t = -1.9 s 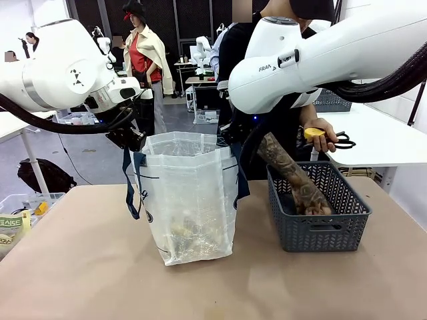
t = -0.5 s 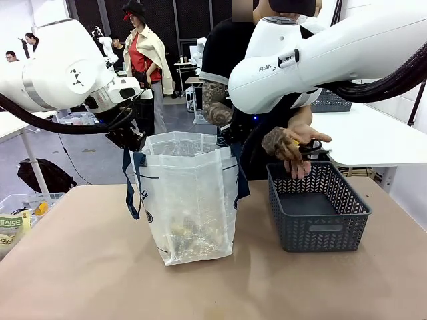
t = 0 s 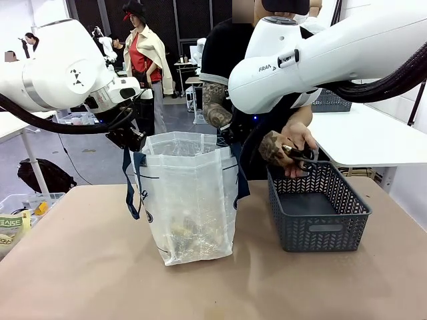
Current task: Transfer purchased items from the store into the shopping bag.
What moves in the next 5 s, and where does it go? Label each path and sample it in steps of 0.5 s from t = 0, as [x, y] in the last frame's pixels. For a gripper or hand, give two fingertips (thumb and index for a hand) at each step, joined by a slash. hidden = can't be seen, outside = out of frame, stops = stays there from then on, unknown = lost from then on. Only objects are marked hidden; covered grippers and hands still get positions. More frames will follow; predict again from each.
dark gray plastic basket: [318, 207] [318, 207] [318, 207] [318, 207] [318, 207] [318, 207] [318, 207] [318, 207] [318, 204] [323, 183] [346, 140]
black-handled scissors: [298, 155] [223, 105] [186, 188] [204, 231] [203, 232] [202, 233] [202, 234] [202, 234] [202, 236] hidden hidden
yellow tape measure: [286, 149] hidden [183, 180] [186, 235] stops
hand on the left: [298, 148]/[294, 163] [225, 100]/[221, 112] [190, 176]/[181, 185] [186, 188]/[175, 202] outside outside outside [252, 158]/[240, 171] [275, 162]/[263, 188] [278, 158]/[275, 179] [304, 124]/[309, 145]
hand on the right: [316, 148]/[301, 174] [321, 132]/[308, 159] [334, 125]/[325, 149] [336, 129]/[327, 150] [326, 145]/[319, 161] [316, 161]/[311, 172] [315, 168]/[313, 176] [327, 162]/[331, 168] [325, 163]/[342, 169] [327, 153]/[336, 152] [320, 120]/[331, 118]
robot's left gripper: [141, 159]/[140, 159] [141, 159]/[140, 159] [141, 159]/[140, 159] [141, 160]/[140, 159] [141, 160]/[140, 159] [141, 160]/[141, 160] [155, 163]/[148, 162] [171, 159]/[156, 162] [176, 156]/[161, 162] [181, 151]/[166, 159] [185, 148]/[171, 157]
robot's right gripper: [234, 154]/[234, 154] [234, 154]/[234, 154] [234, 154]/[234, 154] [234, 154]/[234, 154] [234, 154]/[234, 154] [234, 154]/[234, 154] [231, 153]/[231, 153] [227, 153]/[227, 153] [219, 157]/[219, 157] [212, 160]/[211, 160] [204, 165]/[203, 165]

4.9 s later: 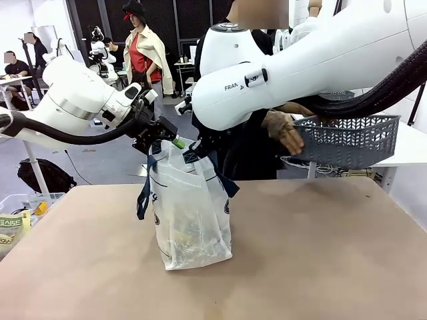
translucent shopping bag with blue handles: [190, 205] [190, 206] [190, 207] [189, 207] [189, 207] [189, 207] [189, 208] [189, 208] [189, 208] [189, 208] [179, 206]
dark gray plastic basket: [344, 141] [357, 135] [371, 130] [380, 130] stops
yellow tape measure: [186, 238] [186, 238] [186, 238] [186, 238] [186, 238] [186, 238] [186, 238] [186, 238] [186, 238] [186, 238] [175, 238]
hand on the left: [298, 125]/[303, 146] [328, 123]/[333, 141] [358, 122]/[364, 135] [372, 124]/[378, 135] [371, 125]/[377, 137] outside outside outside outside [293, 174]/[284, 181] [289, 173]/[281, 180]
hand on the right: [320, 120]/[331, 118] outside outside outside outside outside [313, 123]/[322, 121] [316, 118]/[324, 117] [321, 111]/[328, 111] [326, 104]/[333, 105] outside
robot's left gripper: [184, 148]/[170, 157] [189, 148]/[175, 157] [192, 146]/[179, 156] [197, 151]/[185, 160] [194, 154]/[190, 158] [192, 157]/[192, 158] [192, 158]/[192, 158] [191, 158]/[191, 158] [190, 160]/[190, 160] [190, 160]/[190, 161] [179, 149]/[178, 149]
robot's right gripper: [205, 164]/[205, 165] [198, 166]/[197, 166] [194, 168]/[193, 168] [191, 169]/[191, 169] [191, 169]/[191, 169] [191, 169]/[191, 169] [190, 167]/[190, 167] [200, 159]/[187, 167] [225, 130]/[196, 143] [313, 111]/[279, 107] [374, 155]/[343, 137]

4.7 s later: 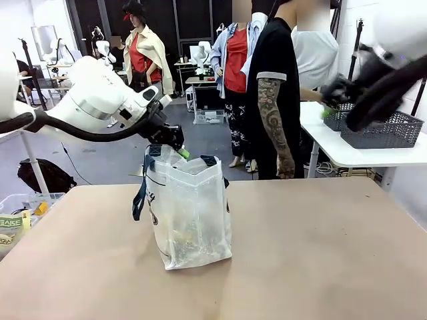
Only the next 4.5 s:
translucent shopping bag with blue handles: [189, 208] [172, 205] [155, 202] [139, 199] [105, 202] [72, 206] [45, 210] stops
yellow tape measure: [186, 238] [167, 238] [147, 238] [128, 239] hidden hidden hidden hidden hidden hidden
hand on the left: [293, 174]/[284, 181] [287, 172]/[280, 180] [281, 170]/[276, 178] [276, 167]/[272, 177] [285, 169]/[282, 179] [295, 172]/[292, 180] [303, 173]/[301, 182] [307, 173]/[304, 182] stops
robot's left gripper: [188, 158]/[188, 158] [172, 147]/[171, 147] [156, 135]/[156, 135] [108, 136]/[108, 137] [55, 133]/[55, 133] [16, 136]/[16, 137] [20, 115]/[11, 123] [87, 106]/[64, 117] [161, 140]/[134, 143] [173, 155]/[148, 156]
robot's right gripper: [357, 128]/[322, 117] [358, 159]/[328, 142] [371, 154]/[341, 135] stops

